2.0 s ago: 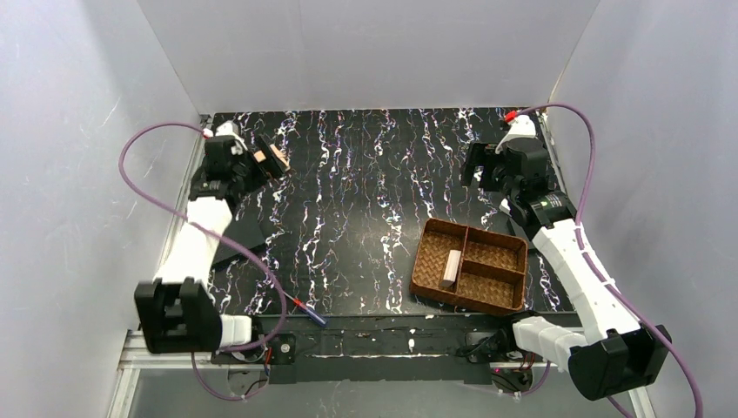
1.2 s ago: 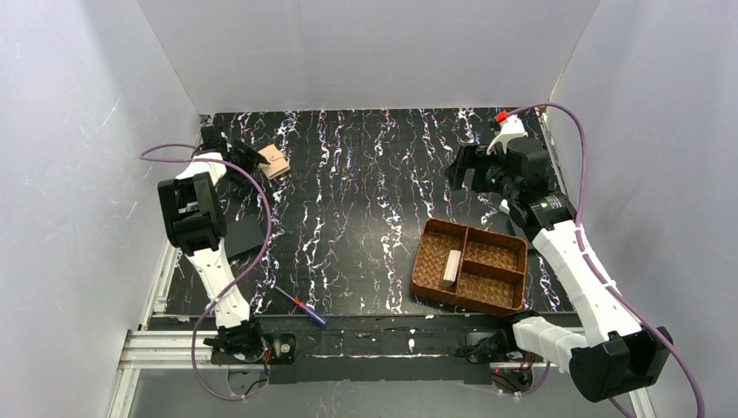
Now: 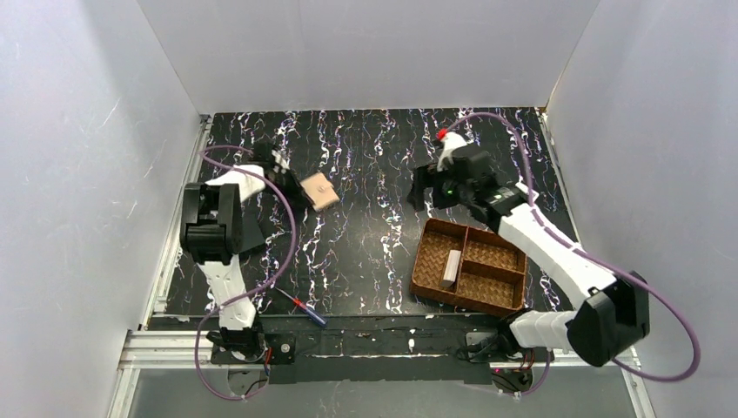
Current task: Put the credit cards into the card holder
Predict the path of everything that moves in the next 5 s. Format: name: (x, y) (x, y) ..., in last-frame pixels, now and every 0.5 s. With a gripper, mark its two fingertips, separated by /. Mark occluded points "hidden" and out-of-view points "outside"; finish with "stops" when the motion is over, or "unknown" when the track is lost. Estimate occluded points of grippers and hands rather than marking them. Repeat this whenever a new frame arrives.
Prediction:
tan card holder: (319, 192) (327, 226) (331, 247) (331, 247) (331, 247) hidden (331, 239) stops
robot's left gripper: (313, 205)/(314, 204) (314, 252)/(324, 246) (319, 238)/(323, 236) (323, 241)/(324, 240) stops
robot's right gripper: (408, 198)/(437, 191) (350, 241)/(374, 231) (338, 240)/(353, 234) (338, 244)/(350, 238) (325, 255)/(339, 240) (334, 244)/(342, 237) (345, 231)/(345, 231) (331, 246)/(345, 232) (329, 239)/(337, 227) (335, 228)/(335, 228) (355, 208)/(355, 208)

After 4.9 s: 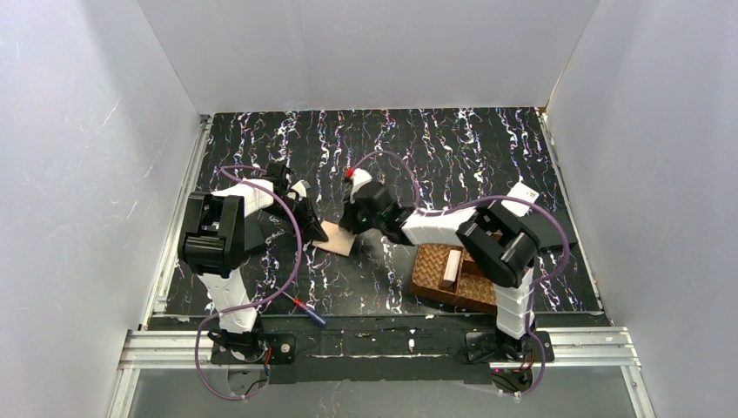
tan card holder: (334, 240) (334, 240) (334, 240) (341, 234) (352, 224) (363, 214) (351, 236) stops
robot's left gripper: (325, 240)/(326, 239) (325, 241)/(326, 241) (325, 241)/(326, 241) (326, 241)/(326, 241) (325, 241)/(327, 241) (316, 240)/(331, 233) (322, 239)/(334, 232) (324, 254)/(335, 245) (344, 228)/(349, 222) (358, 222)/(363, 216) (360, 226)/(365, 219)
robot's right gripper: (343, 221)/(344, 221) (350, 204)/(361, 199) (346, 232)/(365, 223) (341, 233)/(355, 222) (344, 215)/(344, 215) (351, 193)/(351, 193) (351, 216)/(351, 216) (368, 227)/(368, 227) (370, 216)/(372, 216) (370, 228)/(387, 218) (347, 249)/(365, 232)

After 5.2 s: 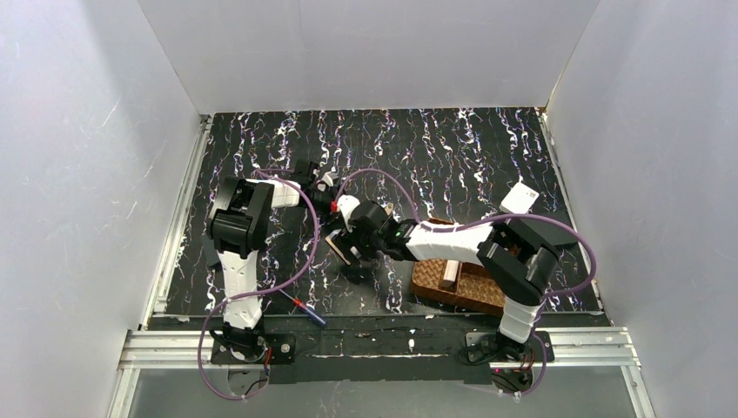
robot's left gripper: (360, 226)/(365, 219) (357, 226)/(365, 216) (313, 213)/(329, 199) (328, 254)/(335, 247) (329, 260)/(333, 257) (331, 261)/(334, 258) (331, 261)/(334, 259) (331, 261)/(334, 259) (330, 262)/(333, 260) (327, 264)/(330, 261) (327, 257)/(331, 254)
robot's right gripper: (347, 255)/(365, 235) (354, 242)/(360, 237) (366, 235)/(368, 234) (359, 247)/(361, 248) (358, 240)/(376, 235) (325, 239)/(337, 231) (338, 250)/(355, 237) (338, 250)/(358, 236) (334, 253)/(356, 237) (339, 250)/(349, 243) (346, 247)/(348, 246)

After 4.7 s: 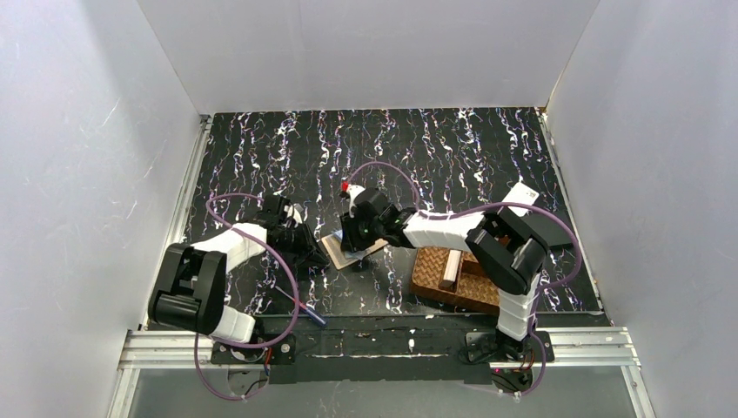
robot's left gripper: (325, 263)/(329, 261) (330, 251)/(334, 247) (340, 248)/(342, 247) (339, 248)/(341, 247) (339, 249)/(340, 248) (339, 249)/(341, 248) (339, 249)/(341, 248) (339, 249)/(341, 248) (341, 243)/(344, 240) (350, 253)/(352, 252) (348, 255)/(350, 254)
robot's right gripper: (342, 248)/(348, 245) (347, 246)/(348, 246) (350, 246)/(353, 245) (376, 225)/(392, 216) (343, 242)/(351, 236) (333, 262)/(333, 262) (343, 250)/(343, 250) (368, 235)/(368, 235) (366, 238)/(366, 238) (375, 236)/(375, 236) (366, 236)/(375, 229)

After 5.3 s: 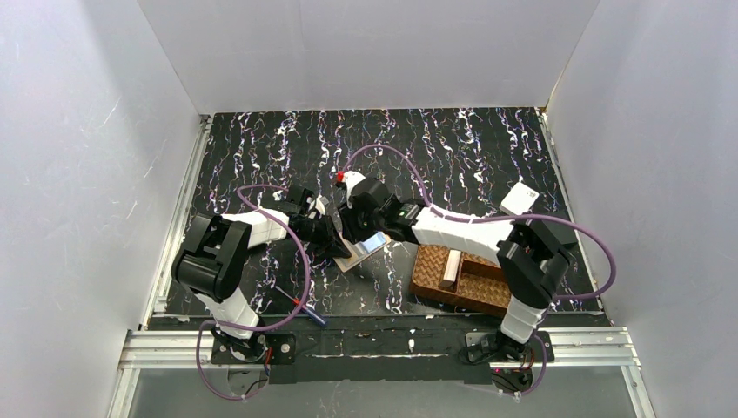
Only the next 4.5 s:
tan card holder: (359, 245) (359, 245) (362, 242) (376, 237) (377, 237) (375, 236) stops
robot's left gripper: (349, 256)/(350, 255) (349, 256)/(350, 255) (346, 257)/(347, 257) (341, 255)/(343, 253) (359, 239)/(362, 237) (361, 250)/(363, 248) (335, 253)/(338, 251) (327, 238)/(342, 232) (339, 223)/(356, 218) (337, 222)/(356, 219)
robot's right gripper: (344, 235)/(350, 231) (362, 238)/(363, 237) (374, 230)/(375, 230) (370, 235)/(384, 229) (386, 220)/(394, 217) (391, 233)/(395, 232) (385, 237)/(394, 233) (390, 214)/(413, 206) (439, 241)/(475, 241) (441, 253)/(476, 254)

